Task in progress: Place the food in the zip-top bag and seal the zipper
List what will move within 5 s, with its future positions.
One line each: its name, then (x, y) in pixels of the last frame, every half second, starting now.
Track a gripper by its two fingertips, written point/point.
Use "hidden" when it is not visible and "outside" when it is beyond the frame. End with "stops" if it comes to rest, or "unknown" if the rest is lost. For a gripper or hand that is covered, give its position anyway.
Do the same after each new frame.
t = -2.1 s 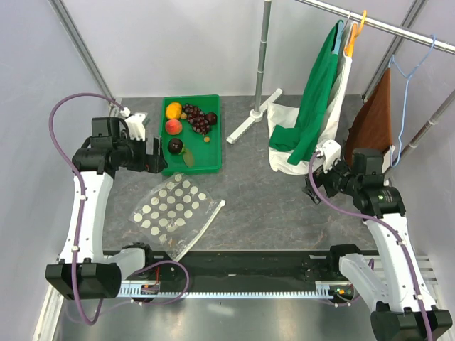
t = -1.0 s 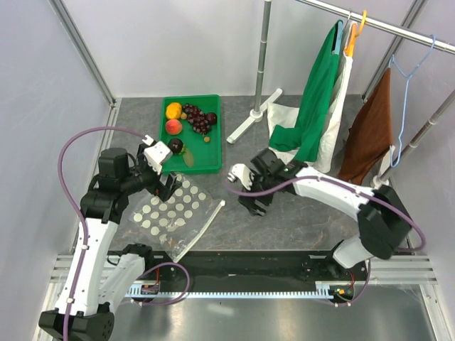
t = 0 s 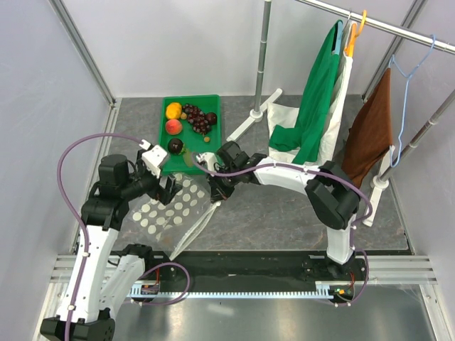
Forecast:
clear polka-dot zip-top bag: (174, 214) (168, 203) (166, 201) (161, 196) (126, 162) (127, 161) (128, 161) (129, 160) (131, 159) stops
left gripper: (168, 204)/(179, 185) (163, 218)/(177, 204) (157, 215)/(172, 199) (149, 207)/(153, 204) (114, 153)/(115, 150) (119, 153)/(120, 150) (123, 153)/(125, 150) (128, 153)/(130, 150) (133, 153)/(134, 150) (138, 153)/(139, 150) (142, 153)/(144, 151)
right gripper: (216, 202)/(213, 200) (206, 187)/(203, 186) (202, 186)/(199, 184) (200, 178)/(189, 178) (205, 161)/(196, 159) (201, 159)/(192, 157) (198, 158)/(188, 155) (194, 157)/(184, 152) (191, 156)/(180, 150) (187, 155)/(176, 148) (184, 154)/(172, 146)

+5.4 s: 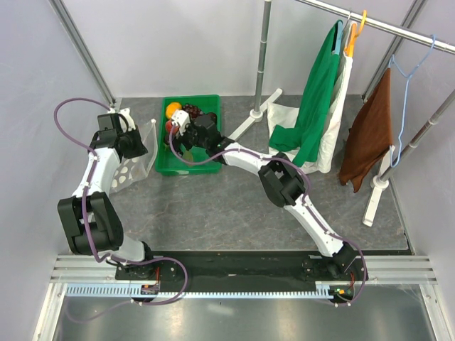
clear polka-dot zip-top bag: (134, 158) (134, 158) (134, 158) (133, 156) (137, 153) (139, 152) (135, 155) (137, 153) (144, 152) (155, 149) (164, 147)
dark mangosteen with green cap: (176, 146) (176, 146) (176, 147) (169, 111) (162, 123) (159, 136) (165, 147) (165, 147) (166, 148) (165, 152) (169, 154)
left gripper: (146, 153)/(147, 151) (145, 154)/(146, 152) (146, 154)/(147, 152) (147, 151)/(149, 149) (148, 145)/(149, 143) (151, 140)/(152, 137) (160, 135)/(161, 132) stops
right gripper: (181, 153)/(169, 144) (179, 162)/(168, 151) (181, 161)/(172, 152) (172, 122)/(163, 114) (165, 133)/(157, 124) (162, 146)/(155, 136) (166, 162)/(159, 148) (170, 166)/(163, 142) (173, 168)/(165, 139) (175, 159)/(169, 134) (183, 142)/(174, 134)

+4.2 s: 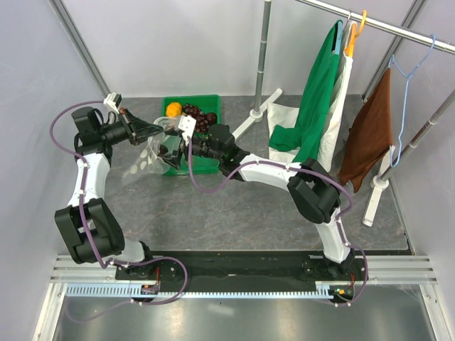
clear polka-dot zip-top bag: (150, 151) (159, 148) (167, 147) (186, 147) (228, 154) (258, 169) stops
dark mangosteen with green cap: (163, 151) (167, 153) (170, 154) (189, 156) (240, 167) (277, 182) stops
red peach: (173, 127) (173, 127) (173, 127) (173, 127) hidden (173, 127) (173, 127) (173, 127) hidden (194, 107) (216, 126)
left gripper: (163, 131)/(164, 129) (163, 132)/(164, 130) (165, 134)/(166, 132) (181, 139)/(181, 137) (211, 149)/(212, 147) (222, 153)/(225, 148) (190, 134)/(201, 122) (173, 138)/(190, 127) (172, 138)/(188, 129) (181, 127)/(193, 115) (208, 137)/(217, 125)
right gripper: (171, 167)/(166, 134) (179, 151)/(171, 134) (182, 140)/(176, 135) (196, 141)/(194, 138) (239, 149)/(238, 146) (268, 161)/(266, 157) (264, 161)/(261, 156) stops

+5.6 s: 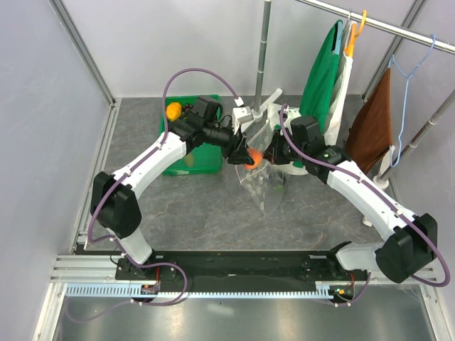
red peach: (253, 158) (272, 197) stops
yellow-orange fruit: (173, 111) (173, 111) hidden hidden hidden hidden hidden hidden hidden (257, 150) (267, 166)
left gripper: (247, 164)/(255, 156) (229, 146)/(241, 139) (197, 132)/(212, 121) (183, 128)/(199, 117) (182, 128)/(197, 119) (182, 127)/(195, 120) (185, 127)/(197, 119) (188, 127)/(200, 118) (222, 144)/(232, 136) (250, 158)/(259, 152) (244, 149)/(255, 142)

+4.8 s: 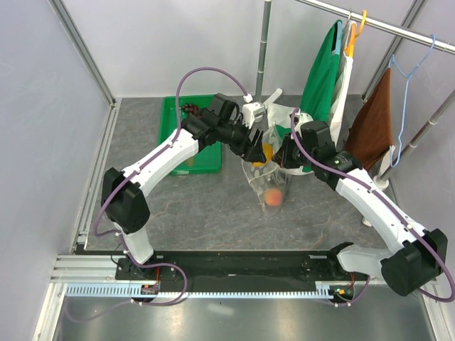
yellow-orange fruit: (262, 155) (274, 180) stops
bunch of dark red grapes: (197, 118) (197, 118) (197, 118) (197, 118) (197, 119) (194, 124) (193, 125) (192, 123) (195, 111) (230, 131) (253, 160)
small brown round fruit: hidden (187, 124) (187, 124) (187, 124) (187, 125) (183, 129) (180, 131) (179, 131) (179, 131) (179, 131) hidden
left gripper: (256, 163)/(267, 157) (229, 130)/(241, 123) (194, 116)/(206, 112) (191, 119)/(205, 113) (191, 123)/(207, 117) (188, 128)/(202, 125) (187, 129)/(202, 128) (190, 128)/(198, 126) (193, 117)/(201, 112) (228, 139)/(235, 134) (254, 165)/(261, 162)

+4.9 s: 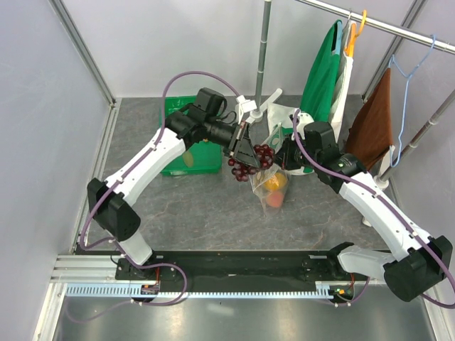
red peach: (274, 199) (274, 199) (276, 203) (278, 207) stops
bunch of dark red grapes: (252, 162) (260, 151) (264, 164) (266, 171) stops
dark red plum: hidden hidden hidden (209, 118) (209, 118) (209, 118) (209, 118) (210, 118) (209, 117) (213, 109) (252, 156)
left gripper: (252, 168)/(259, 164) (261, 154)/(268, 151) (263, 152)/(275, 152) (224, 120)/(237, 116) (202, 126)/(218, 116) (196, 131)/(214, 122) (197, 132)/(215, 124) (200, 129)/(216, 124) (201, 128)/(215, 122) (207, 120)/(218, 112) (247, 166)/(256, 158)

